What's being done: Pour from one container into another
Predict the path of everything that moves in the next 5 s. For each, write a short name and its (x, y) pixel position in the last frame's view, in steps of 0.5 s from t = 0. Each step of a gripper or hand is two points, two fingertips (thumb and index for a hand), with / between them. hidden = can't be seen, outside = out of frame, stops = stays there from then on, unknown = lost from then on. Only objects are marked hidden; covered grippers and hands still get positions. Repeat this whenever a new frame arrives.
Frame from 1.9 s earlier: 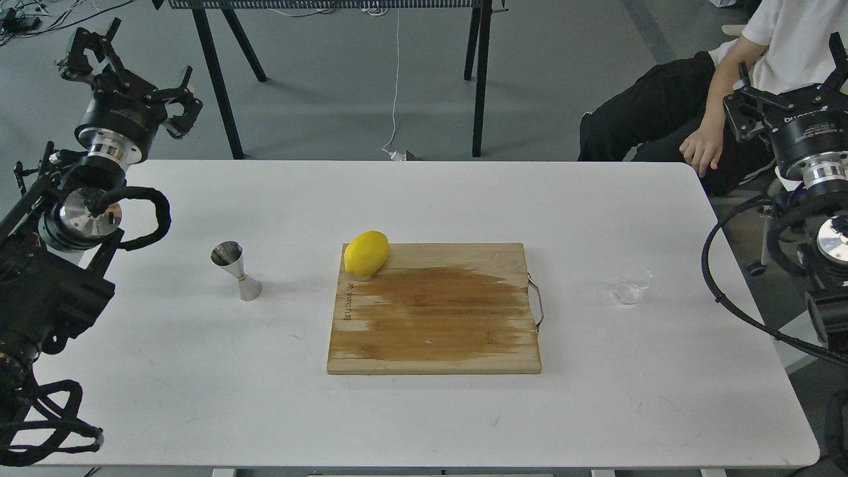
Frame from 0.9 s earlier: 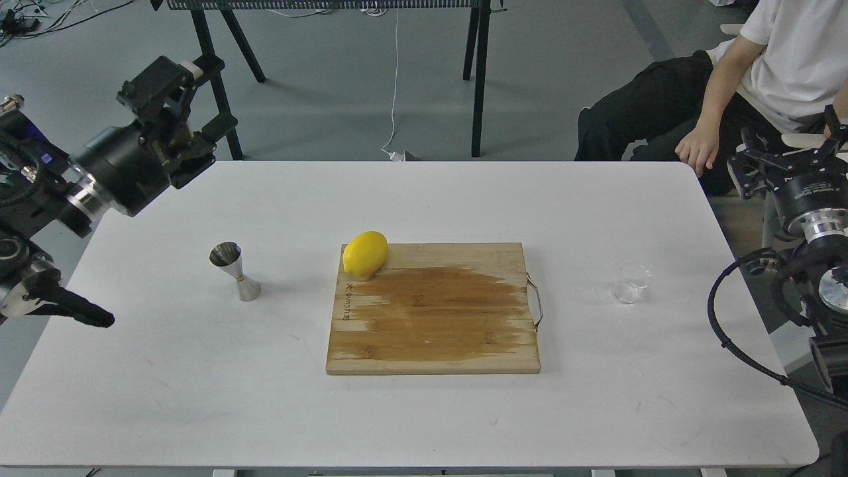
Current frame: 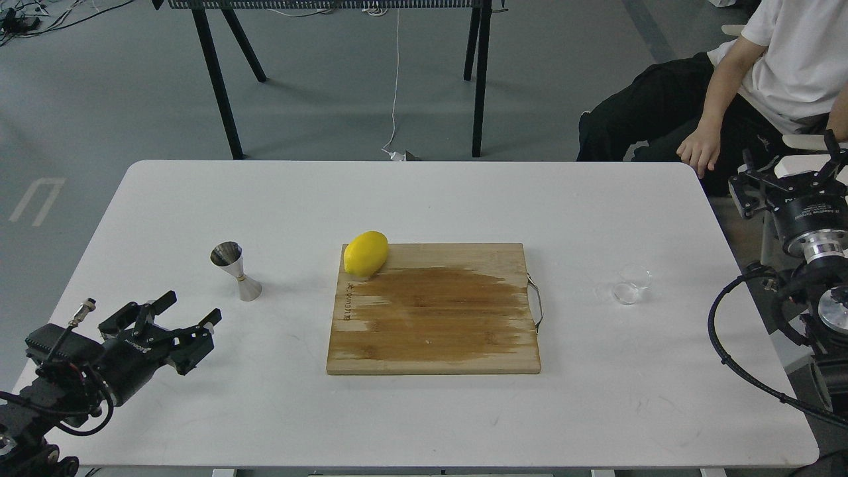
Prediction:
steel jigger: (236, 270) (236, 270) (237, 270) (238, 261) (282, 196) (408, 218) (437, 250) (443, 270) (445, 276) stops
robot's left gripper: (222, 315)/(181, 297) (257, 294)/(219, 279) (256, 270)/(236, 263) (253, 268)/(248, 266) (279, 192)/(275, 190) (434, 212)/(431, 208) (438, 262)/(434, 258) (453, 279)/(444, 271) (462, 285)/(442, 269) (462, 300)/(433, 275) (388, 299)/(361, 266)
robot's right gripper: (826, 135)/(751, 151) (832, 144)/(756, 160) (832, 145)/(757, 162) (833, 146)/(757, 162) outside/(781, 164) outside/(814, 192) outside/(818, 191) outside/(817, 192) outside/(824, 191) outside/(823, 192) outside/(834, 192)

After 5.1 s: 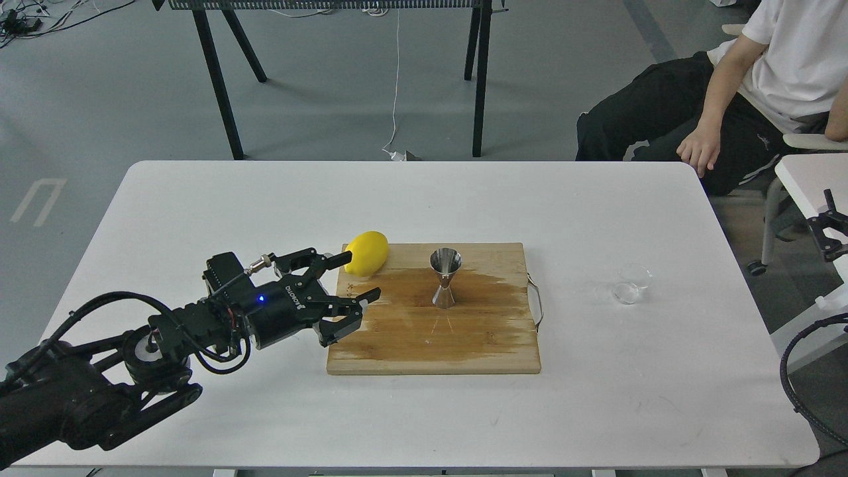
small clear glass cup: (632, 285) (632, 285) (632, 285) (632, 285) (632, 285) (632, 285) (632, 285) (632, 285) (614, 270) (564, 232) (512, 210)
seated person's hand: (713, 167)/(700, 176) (713, 167)/(700, 176) (713, 167)/(700, 176) (714, 168)/(700, 177) (714, 168)/(700, 178) (713, 168)/(700, 178) (714, 168)/(700, 178) (714, 168)/(700, 178) (717, 169)/(702, 179) (724, 172)/(711, 182) (731, 172)/(721, 183)
robot's left gripper: (380, 297)/(353, 262) (295, 136)/(273, 151) (149, 64)/(197, 112) (107, 77)/(176, 114) (100, 74)/(170, 110) (85, 68)/(157, 106) (74, 67)/(146, 105) (62, 63)/(136, 103) (53, 62)/(128, 102) (50, 61)/(125, 101) (46, 61)/(121, 101)
robot's right gripper: outside/(835, 191) outside outside/(771, 201) (759, 262)/(694, 273) (672, 285)/(619, 297) (671, 293)/(621, 301) (654, 291)/(608, 296) (649, 284)/(614, 288) (631, 278)/(613, 280) (583, 226)/(566, 233) (499, 191)/(486, 206)

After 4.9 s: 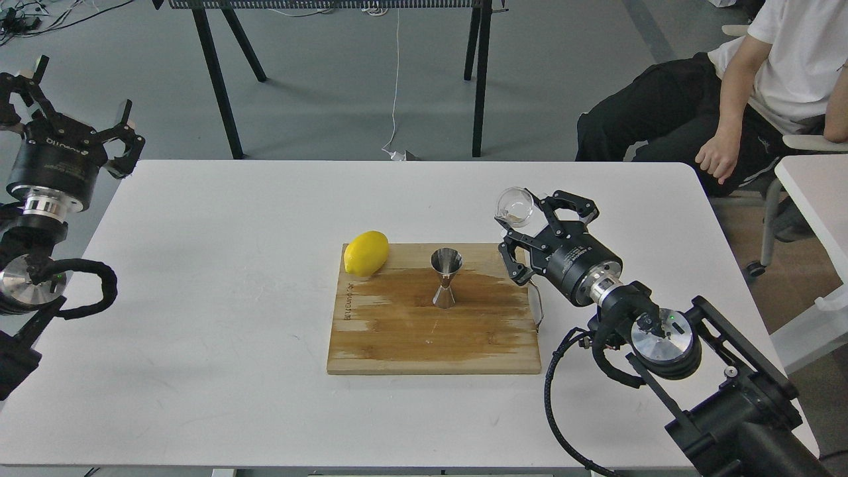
small clear glass cup: (515, 209) (488, 216) (460, 222) (453, 222) (454, 220) (454, 219) (455, 223) (455, 225) (450, 230) (446, 228) (451, 221)
robot's left gripper: (47, 62)/(122, 101) (47, 64)/(122, 103) (45, 63)/(121, 102) (45, 67)/(120, 106) (45, 67)/(120, 107) (45, 68)/(120, 107) (45, 70)/(120, 109) (41, 71)/(117, 109) (40, 77)/(115, 114) stops
robot's right gripper: (509, 194)/(495, 208) (469, 194)/(460, 211) (463, 203)/(458, 219) (456, 199)/(453, 216) (457, 193)/(456, 210) (458, 195)/(458, 211) (458, 196)/(460, 211) (458, 199)/(462, 213) (450, 208)/(456, 220) (447, 207)/(455, 217) (436, 206)/(445, 213)

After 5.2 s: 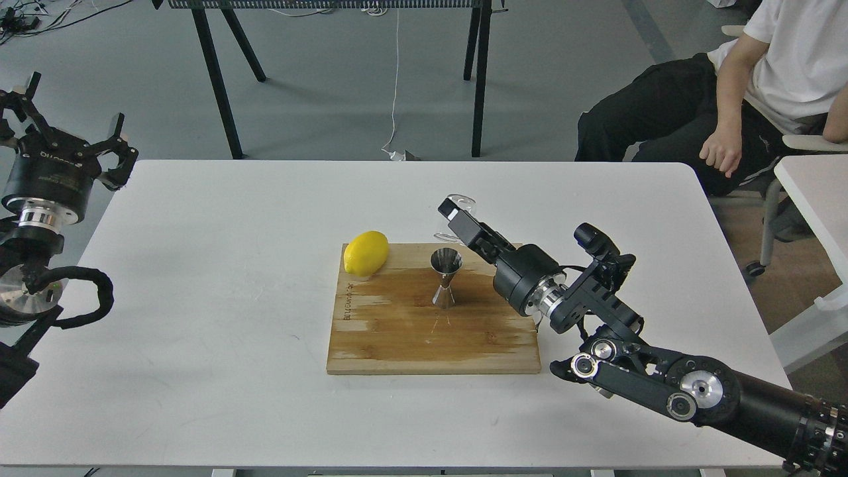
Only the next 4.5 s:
small clear glass cup: (454, 219) (525, 196) (589, 230) (630, 270) (629, 279) (634, 283) (640, 289) stops
robot's left gripper: (40, 78)/(115, 115) (38, 79)/(114, 115) (48, 77)/(123, 113) (54, 80)/(128, 115) stops
robot's right gripper: (447, 205)/(456, 212) (526, 170)/(521, 188) (626, 235)/(609, 245) (635, 267)/(613, 274) (640, 273)/(607, 283) (650, 274)/(608, 287) (650, 281)/(621, 289) (660, 282)/(614, 293) (662, 230)/(610, 247) (725, 90)/(656, 112)

